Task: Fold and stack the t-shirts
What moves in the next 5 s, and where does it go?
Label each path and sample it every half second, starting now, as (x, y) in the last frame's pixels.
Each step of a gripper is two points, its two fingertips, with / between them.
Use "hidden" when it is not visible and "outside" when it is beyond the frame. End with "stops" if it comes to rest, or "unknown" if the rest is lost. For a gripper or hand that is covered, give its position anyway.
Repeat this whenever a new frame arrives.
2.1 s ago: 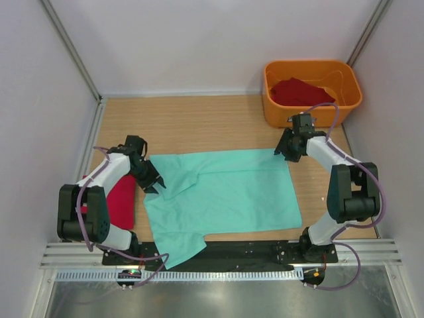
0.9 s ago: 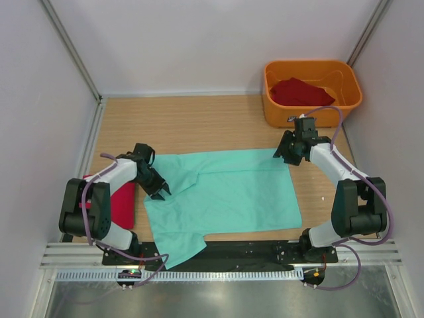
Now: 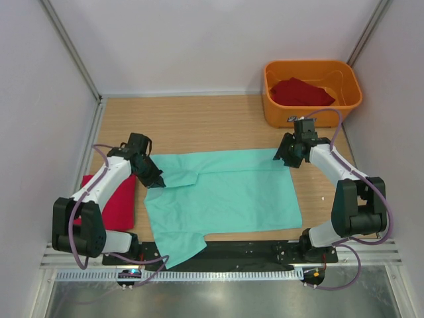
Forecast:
robot's left gripper: (164, 185)/(164, 185) (163, 195)/(163, 195) (165, 191)/(165, 191) (166, 175)/(166, 175) (167, 174)/(167, 174) (167, 174)/(167, 174) (167, 175)/(167, 175) (163, 185)/(163, 185) (162, 194)/(162, 194) (161, 199)/(161, 199) (145, 192)/(161, 182)
robot's right gripper: (275, 159)/(284, 164) (275, 160)/(285, 166) (264, 165)/(273, 170) (200, 179)/(205, 180) (191, 181)/(194, 182) (185, 177)/(190, 180) (186, 182)/(186, 182) (190, 188)/(190, 188) (190, 190)/(190, 190) (191, 190)/(191, 190) (207, 179)/(215, 181)

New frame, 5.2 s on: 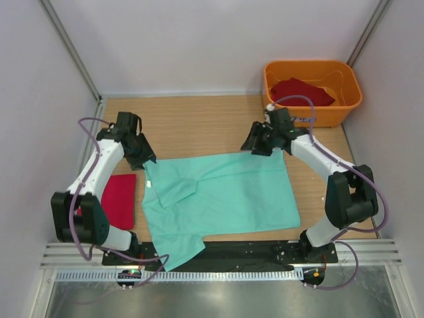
robot's left gripper: (145, 168)/(155, 162) (145, 163)/(156, 156) (146, 162)/(155, 157) (153, 164)/(161, 160) (154, 165)/(162, 161) (154, 166)/(162, 162) (154, 166)/(162, 162) (154, 166)/(162, 162) (152, 166)/(161, 162) (145, 167)/(157, 161) (148, 168)/(156, 164)
robot's right gripper: (241, 149)/(251, 153) (274, 150)/(286, 154) (280, 159)/(288, 163) (281, 168)/(285, 172) (280, 166)/(283, 169) (284, 168)/(284, 168) (282, 176)/(282, 176) (287, 171)/(287, 171) (287, 175)/(291, 178) (281, 152)/(290, 157) (278, 153)/(287, 157)

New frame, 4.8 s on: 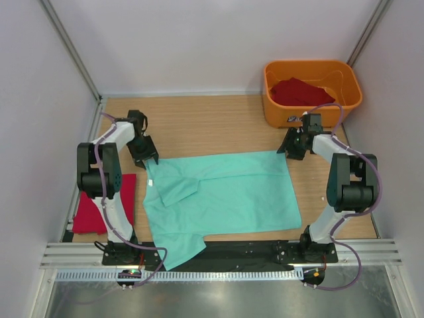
turquoise t-shirt: (217, 199) (217, 197) (215, 190) (215, 183) stops
robot's left gripper: (147, 168)/(157, 163) (148, 168)/(156, 164) (153, 162)/(153, 162) (146, 151)/(157, 145) (148, 187)/(159, 182) (149, 225)/(155, 218) (151, 229)/(155, 225) (154, 217)/(154, 217) (155, 209)/(155, 209) (152, 214)/(156, 210) (150, 221)/(157, 214)
robot's right gripper: (279, 152)/(288, 157) (279, 152)/(286, 156) (282, 152)/(282, 152) (284, 143)/(294, 147) (280, 164)/(293, 169) (280, 191)/(291, 197) (283, 190)/(294, 198) (284, 198)/(293, 207) (286, 206)/(293, 213) (285, 209)/(291, 216) (285, 210)/(291, 216)

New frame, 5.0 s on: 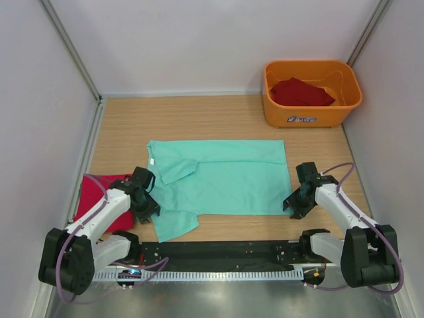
turquoise t-shirt: (215, 181) (215, 181) (215, 180) (217, 172) (217, 168) (217, 164) (218, 163) stops
robot's left gripper: (150, 221)/(157, 215) (154, 217)/(154, 217) (154, 208)/(154, 208) (152, 185)/(152, 185) (152, 173)/(152, 173) (154, 162)/(154, 162) (156, 156)/(156, 156) (157, 154)/(157, 154) (151, 153)/(158, 148) (177, 159)/(181, 157) (201, 172)/(204, 171)
robot's right gripper: (285, 210)/(291, 217) (287, 213)/(287, 214) (287, 213)/(287, 213) (287, 196)/(287, 196) (281, 175)/(282, 175) (282, 170)/(282, 170) (282, 167)/(282, 167) (280, 164)/(281, 165) (286, 150)/(294, 154) (270, 161)/(276, 164) (262, 165)/(268, 168)

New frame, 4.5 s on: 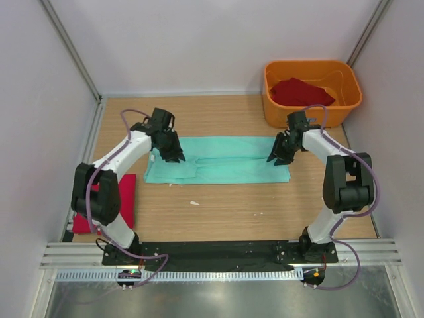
robot's left gripper: (180, 161)/(184, 159) (202, 171)/(205, 171) (202, 164)/(204, 164) (200, 163)/(203, 163) (192, 156)/(198, 155) (173, 171)/(179, 170) (167, 176)/(173, 174) (162, 167)/(166, 165) (155, 171)/(161, 169) (158, 168)/(164, 165) (158, 174)/(163, 171)
robot's right gripper: (268, 161)/(275, 164) (262, 165)/(268, 168) (263, 167)/(268, 170) (264, 167)/(269, 170) (267, 159)/(277, 163) (271, 162)/(281, 165) (263, 160)/(274, 161) (259, 163)/(270, 164) (259, 166)/(271, 167) (256, 162)/(267, 163) (256, 163)/(267, 165)

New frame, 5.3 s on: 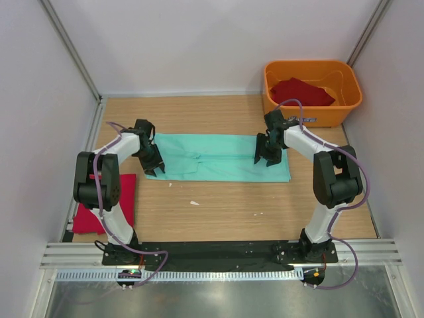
turquoise t-shirt: (219, 157) (219, 157) (219, 157) (218, 156) (215, 158) (210, 161) (212, 158) stops
robot's left gripper: (157, 175)/(164, 172) (156, 175)/(164, 172) (157, 157)/(164, 153) (169, 165)/(174, 163) (170, 144)/(175, 143) (163, 127)/(172, 127) (172, 129)/(181, 126) (181, 134)/(189, 132) (185, 142)/(192, 140) (183, 148)/(190, 147) (184, 148)/(191, 146)
robot's right gripper: (255, 163)/(267, 165) (256, 165)/(267, 167) (261, 160)/(273, 161) (259, 166)/(271, 166) (241, 182)/(253, 180) (225, 183)/(241, 178) (228, 176)/(249, 172) (244, 175)/(265, 177) (262, 176)/(271, 178) (261, 178)/(266, 179) (261, 179)/(261, 179)

